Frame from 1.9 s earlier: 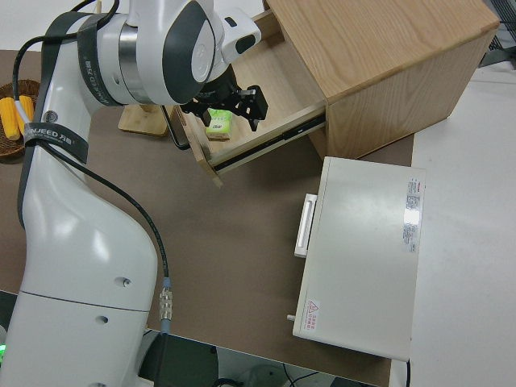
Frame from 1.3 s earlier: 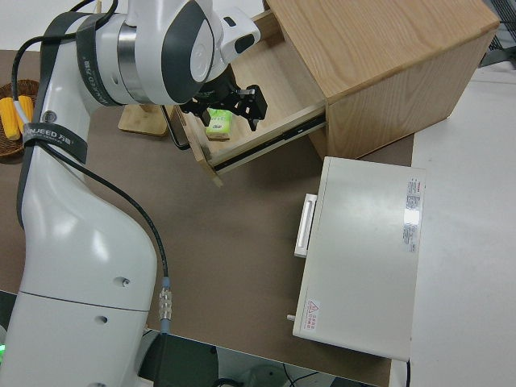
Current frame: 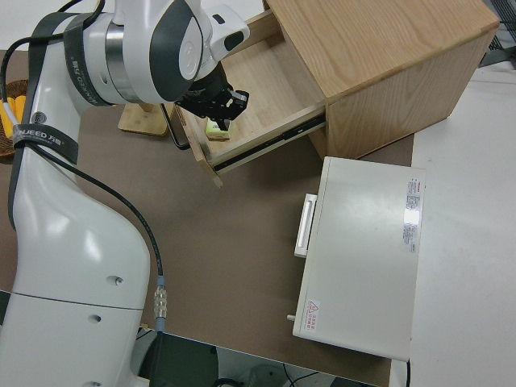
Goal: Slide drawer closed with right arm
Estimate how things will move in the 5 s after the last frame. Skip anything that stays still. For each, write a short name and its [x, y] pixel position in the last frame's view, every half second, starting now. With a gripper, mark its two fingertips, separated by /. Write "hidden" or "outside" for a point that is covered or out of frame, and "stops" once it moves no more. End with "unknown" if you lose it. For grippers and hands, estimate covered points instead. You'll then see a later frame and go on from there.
wooden drawer with black handle: [239, 97] [239, 97] [239, 97] [239, 97] [239, 97] [239, 97] [240, 96] [247, 93] [254, 91] [265, 85] [285, 76]
small green box: [219, 121] [219, 121] [219, 121] [219, 121] [219, 121] [219, 121] [220, 120] [227, 117] [235, 114] [247, 108] [268, 98]
black robot gripper: [223, 129]/[227, 130] [197, 127]/[201, 127] [171, 125]/[175, 125] [147, 125]/[151, 124] [127, 129]/[131, 127] [128, 135]/[132, 132] [137, 140]/[142, 137] [154, 135]/[159, 132] [171, 129]/[176, 126] [190, 124]/[195, 121] [212, 120]/[217, 116]

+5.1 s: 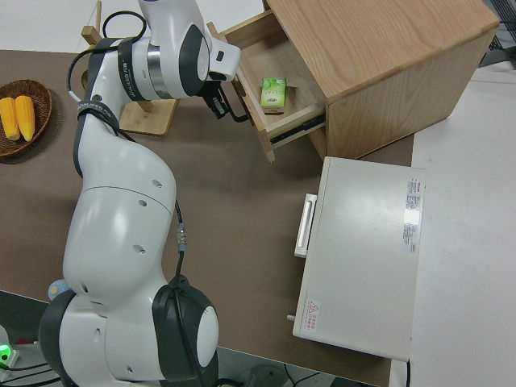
wooden drawer with black handle: [290, 73] [304, 67] [317, 61] [330, 54] [338, 50] stops
small green box: [273, 95] [287, 88] [302, 82] hidden hidden hidden hidden hidden hidden hidden hidden
black robot gripper: [218, 119]/[223, 115] [235, 119]/[239, 116] [251, 119]/[256, 116] [265, 117]/[269, 114] [274, 115]/[278, 113] [276, 116]/[280, 113] [263, 114]/[267, 112] [237, 111]/[241, 110] [210, 108]/[214, 107] [207, 116]/[217, 114] [212, 127]/[231, 125]

